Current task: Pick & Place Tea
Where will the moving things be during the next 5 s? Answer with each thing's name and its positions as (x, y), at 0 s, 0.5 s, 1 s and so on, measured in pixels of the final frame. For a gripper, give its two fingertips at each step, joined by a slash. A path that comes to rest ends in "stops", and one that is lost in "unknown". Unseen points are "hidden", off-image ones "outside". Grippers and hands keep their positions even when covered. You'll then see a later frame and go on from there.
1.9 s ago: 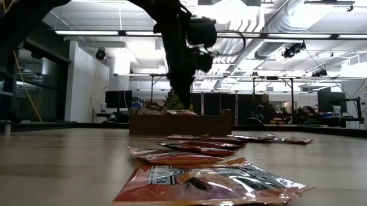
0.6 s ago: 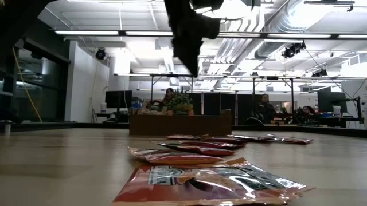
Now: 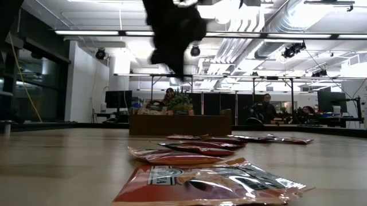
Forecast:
robot's left gripper: (183, 83)/(183, 83) (181, 122)/(181, 122) (184, 123)/(184, 123) (176, 136)/(176, 136) (175, 142)/(175, 142) (176, 143)/(176, 143) (175, 144)/(175, 144) (173, 147)/(173, 147) (177, 145)/(177, 145) (176, 145)/(176, 145) (177, 136)/(177, 136)
robot's right gripper: outside outside/(260, 11) (246, 25)/(247, 46) (227, 75)/(235, 89) (215, 111)/(227, 127) (205, 115)/(220, 127) (205, 128)/(222, 140) (199, 133)/(214, 145) (197, 131)/(211, 144) (207, 140)/(208, 141) (207, 137)/(207, 137)

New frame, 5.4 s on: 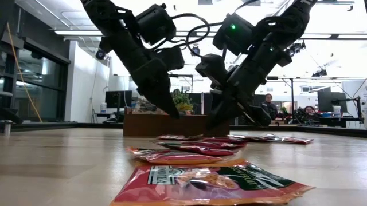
orange-red tea packet: (180, 137) (182, 138) (184, 138) (186, 138) (185, 138) (184, 138) (184, 137) (179, 127) (183, 97) (207, 67) (203, 64)
robot's left gripper: (178, 117)/(178, 117) (173, 126)/(173, 126) (169, 145)/(169, 145) (167, 147)/(167, 147) (167, 147)/(167, 147) (167, 147)/(167, 147) (168, 140)/(168, 140) (161, 117)/(161, 117) (161, 102)/(161, 101) (151, 92)/(151, 92) (156, 51)/(156, 51)
robot's right gripper: (204, 129)/(204, 129) (204, 126)/(204, 127) (200, 122)/(201, 124) (195, 123)/(213, 138) (186, 127)/(204, 146) (192, 140)/(200, 148) (196, 137)/(196, 137) (192, 133)/(192, 133) (191, 95)/(191, 95) (218, 64)/(218, 64) (210, 54)/(210, 54)

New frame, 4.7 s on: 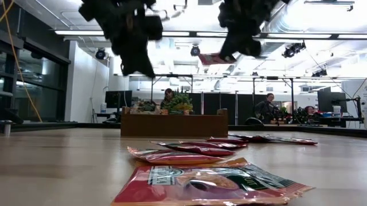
orange-red tea packet: (217, 58) (197, 66) (186, 82) (176, 99) (178, 108) (179, 112) stops
robot's left gripper: (154, 78)/(154, 78) (151, 43)/(151, 43) (123, 17)/(123, 17) (108, 17)/(108, 17) (107, 17)/(107, 17) (103, 22)/(103, 22) (103, 22)/(103, 22) (102, 23)/(102, 23) (102, 24)/(102, 24) (104, 42)/(105, 41) (122, 33)/(122, 33)
robot's right gripper: (221, 57)/(221, 57) (201, 61)/(201, 61) (185, 91)/(185, 91) (177, 94)/(177, 94) (184, 107)/(184, 107) (184, 107)/(183, 107) (183, 108)/(178, 105) (179, 98)/(174, 93) (180, 54)/(183, 59) (210, 33)/(212, 39) (234, 28)/(235, 35)

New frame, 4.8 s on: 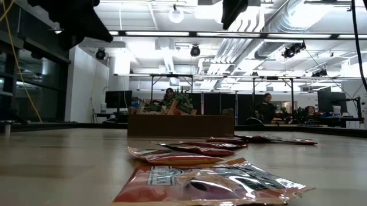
robot's left gripper: (112, 40)/(112, 40) (139, 45)/(139, 45) (195, 47)/(195, 47) (241, 55)/(242, 54) (261, 69)/(271, 52) (259, 90)/(270, 73) (264, 94)/(275, 77) (266, 99)/(279, 81) (264, 124)/(278, 106) (253, 142)/(269, 127) (252, 142)/(268, 128)
robot's right gripper: (224, 24)/(225, 30) (253, 46)/(257, 54) (292, 84)/(292, 86) (299, 103)/(299, 103) (304, 124)/(304, 124) (301, 131)/(301, 131) (303, 150)/(303, 150) (303, 152)/(303, 152) (300, 149)/(300, 149) (298, 144)/(298, 144) (303, 142)/(303, 142)

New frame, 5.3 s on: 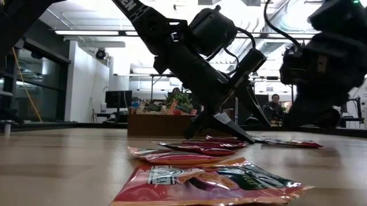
red strawberry tea packet: (290, 143) (292, 144) (292, 144) (292, 144) (279, 143) (268, 140) (268, 138) (256, 113) (243, 88) (232, 68) (225, 66)
robot's left gripper: (253, 142)/(268, 128) (254, 142)/(269, 127) (254, 142)/(269, 127) (254, 142)/(269, 127) (254, 142)/(270, 127) (255, 142)/(269, 127) (261, 135)/(261, 135) (259, 119)/(259, 119) (233, 68)/(233, 68) (228, 63)/(228, 63) (219, 63)/(219, 63)
robot's right gripper: (285, 129)/(285, 129) (288, 140)/(288, 140) (283, 130)/(283, 130) (312, 137)/(312, 137) (305, 155)/(305, 155) (295, 157)/(295, 157) (294, 156)/(294, 156) (285, 113)/(285, 113) (272, 45)/(272, 45) (259, 30)/(255, 42) (265, 50)/(257, 64)

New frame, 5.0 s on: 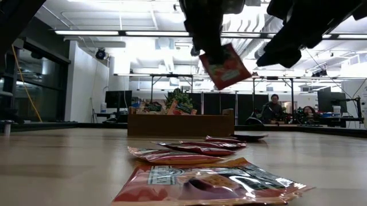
red strawberry tea packet: (225, 66) (237, 61) (239, 60) (238, 60) (239, 61) (242, 61) (234, 54) (216, 63) (206, 92) (211, 109) (212, 113)
robot's left gripper: (219, 63)/(219, 63) (236, 52)/(236, 52) (232, 54)/(232, 54) (231, 55)/(231, 55) (217, 63)/(219, 56) (182, 26)/(184, 18) outside (149, 17)/(151, 4) stops
robot's right gripper: (265, 50)/(257, 64) (246, 47)/(240, 61) (239, 42)/(234, 53) (237, 46)/(237, 46) (238, 45)/(238, 45) (241, 48)/(241, 48) (238, 42)/(238, 42) (218, 50)/(218, 50) (206, 87)/(206, 87) (209, 101)/(209, 101) (209, 100)/(209, 101)

